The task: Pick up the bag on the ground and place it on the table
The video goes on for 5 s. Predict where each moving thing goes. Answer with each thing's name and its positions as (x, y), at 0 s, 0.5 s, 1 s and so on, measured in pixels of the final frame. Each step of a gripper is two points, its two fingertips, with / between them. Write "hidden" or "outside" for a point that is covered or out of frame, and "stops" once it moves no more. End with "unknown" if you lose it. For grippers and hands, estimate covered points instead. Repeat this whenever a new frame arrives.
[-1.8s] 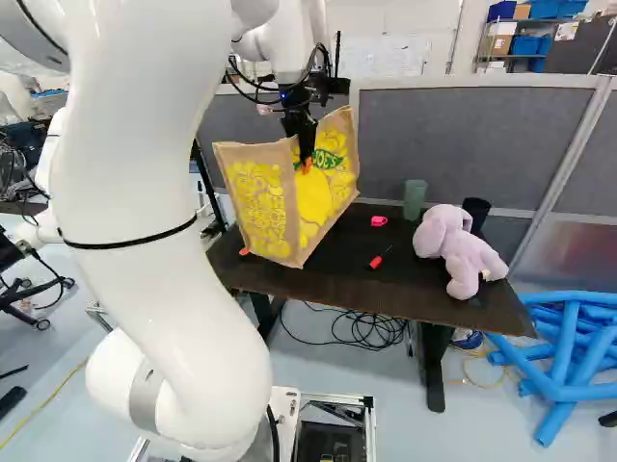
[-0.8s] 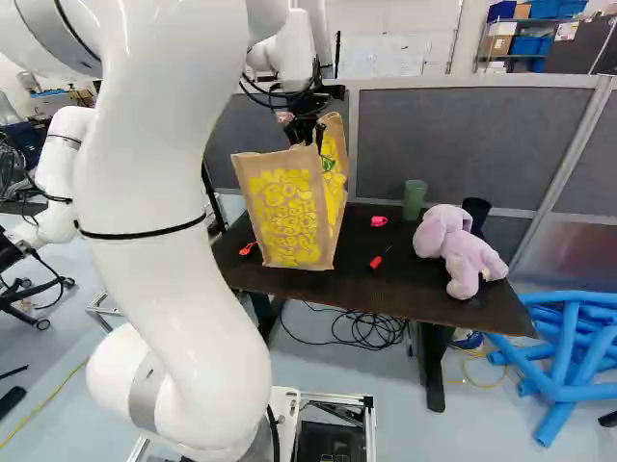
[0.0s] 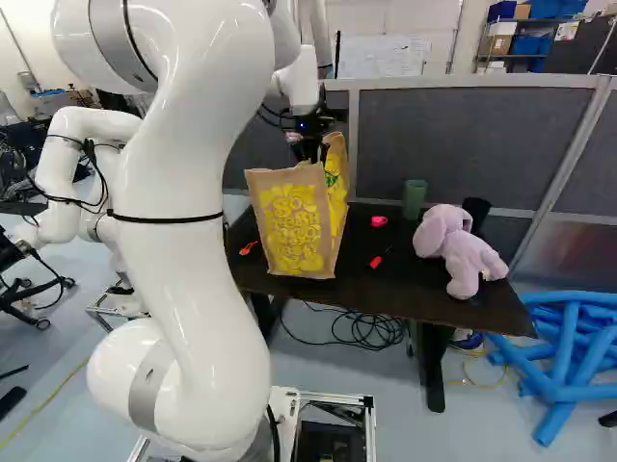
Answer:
brown and yellow shopping bag: (299, 208) (302, 216) (303, 219) (303, 223) (303, 223) (303, 223) (303, 223) (303, 223) (303, 223) (303, 222) (306, 218)
black gripper with orange fingertips: (312, 188)/(317, 188) (314, 195)/(319, 195) (315, 199)/(320, 199) (298, 197)/(335, 195) (294, 195)/(338, 192) (293, 189)/(338, 187) (292, 181)/(336, 179) (288, 171)/(334, 169) (287, 166)/(333, 165) stops

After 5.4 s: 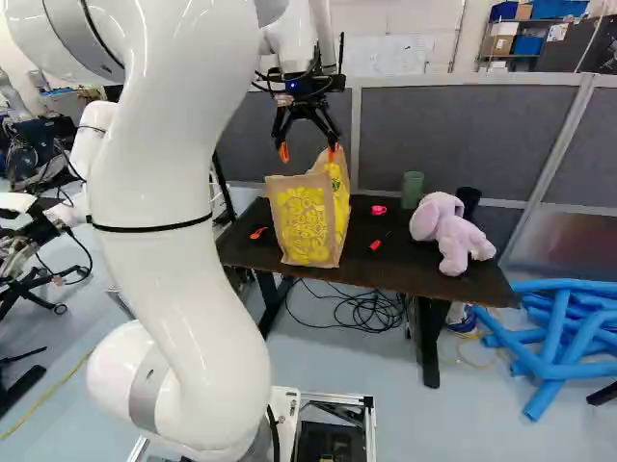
brown and yellow shopping bag: (309, 210) (314, 200) (319, 191) stops
black gripper with orange fingertips: (285, 162)/(332, 161) (285, 162)/(332, 161) (285, 162)/(332, 161) (285, 162)/(332, 161) (285, 162)/(332, 161) (285, 164)/(331, 164) (285, 167)/(331, 167) (283, 171)/(329, 174) (283, 179)/(327, 183) (282, 187)/(325, 190) (281, 194)/(323, 196)

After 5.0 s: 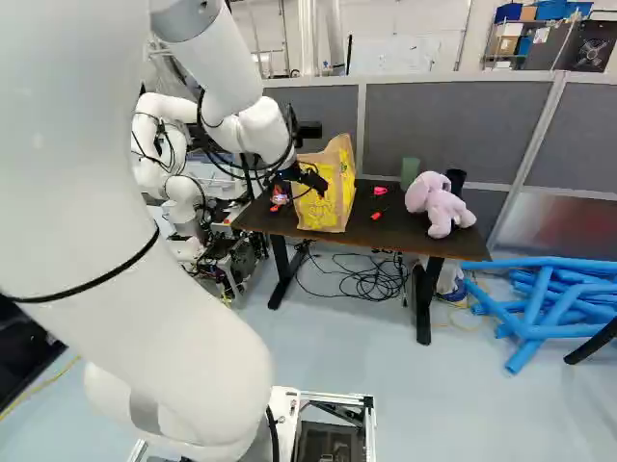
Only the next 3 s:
black gripper with orange fingertips: (281, 194)/(323, 196) (278, 202)/(319, 204) (275, 209)/(316, 209) (273, 216)/(314, 215) (271, 221)/(312, 220) stops

